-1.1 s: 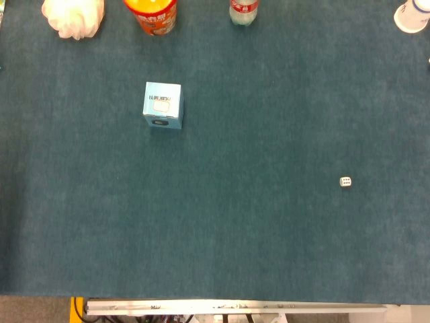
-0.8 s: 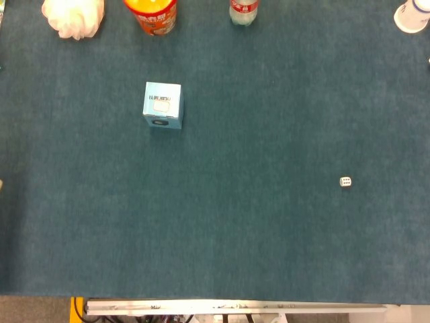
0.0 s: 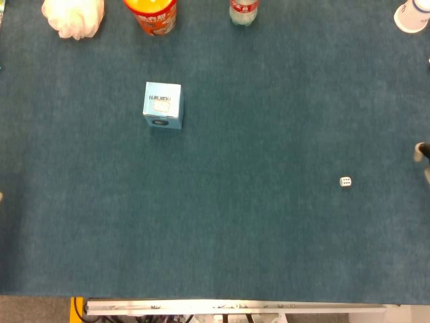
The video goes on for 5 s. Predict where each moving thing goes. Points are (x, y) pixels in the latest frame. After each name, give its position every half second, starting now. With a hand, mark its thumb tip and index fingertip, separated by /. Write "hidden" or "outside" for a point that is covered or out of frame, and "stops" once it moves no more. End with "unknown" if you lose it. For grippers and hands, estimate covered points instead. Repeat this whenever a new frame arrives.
small white die: (345, 182) (345, 182) (345, 182) (345, 182) (345, 182) (345, 182) (343, 183) (338, 187) (336, 189) stops
right robot hand: (427, 171)/(418, 159) (404, 174)/(396, 170) (392, 182)/(385, 180) (380, 184)/(372, 182) (371, 183)/(363, 180) (365, 182)/(357, 180) (359, 183)/(351, 181) (353, 186)/(345, 184) stops

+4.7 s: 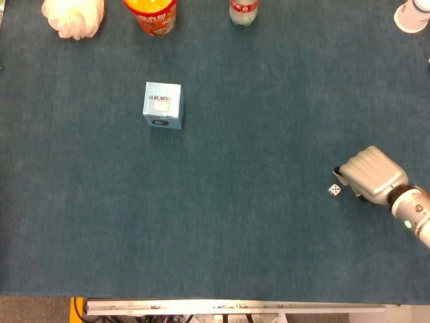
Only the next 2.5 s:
small white die: (335, 190) (334, 191) (330, 193) (327, 198) stops
right robot hand: (354, 186)/(346, 184) (350, 189)/(341, 187) (344, 192)/(336, 190) (339, 198)/(330, 195) (347, 197)/(336, 193) (400, 174)/(385, 157)

